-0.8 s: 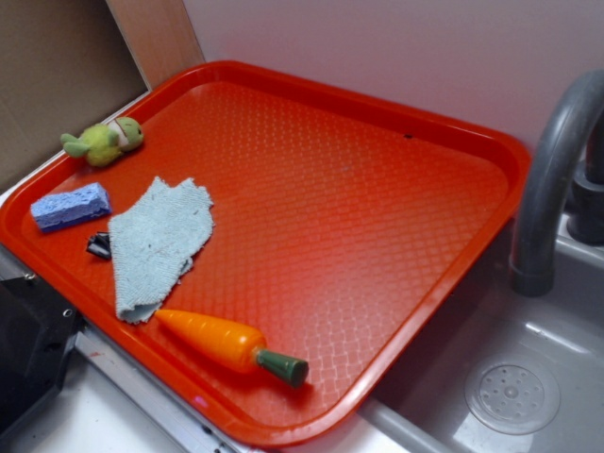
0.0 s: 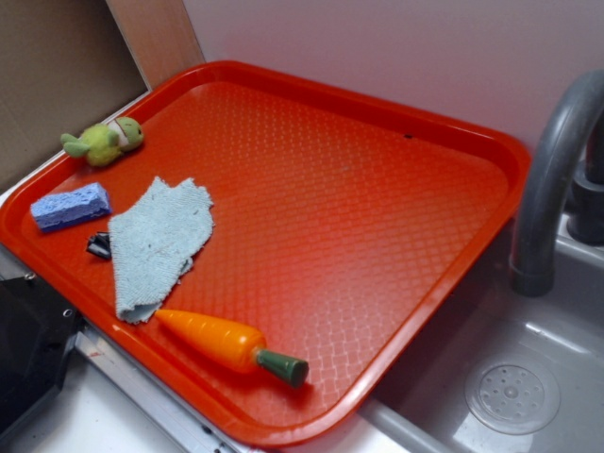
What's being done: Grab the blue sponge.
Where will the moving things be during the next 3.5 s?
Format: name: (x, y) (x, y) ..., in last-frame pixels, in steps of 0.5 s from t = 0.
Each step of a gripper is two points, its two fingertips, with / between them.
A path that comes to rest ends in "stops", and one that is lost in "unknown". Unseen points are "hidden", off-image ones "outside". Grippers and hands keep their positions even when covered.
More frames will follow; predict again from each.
blue sponge: (72, 208) (72, 208) (72, 208) (72, 208) (72, 208) (71, 205) (66, 190) (36, 78)
robot's right gripper: outside (22, 64)/(26, 96) (32, 92)/(41, 131) (50, 129)/(59, 168) (58, 171)/(64, 212) (68, 190)/(72, 224) (59, 168)/(70, 194) (14, 59)/(54, 67)

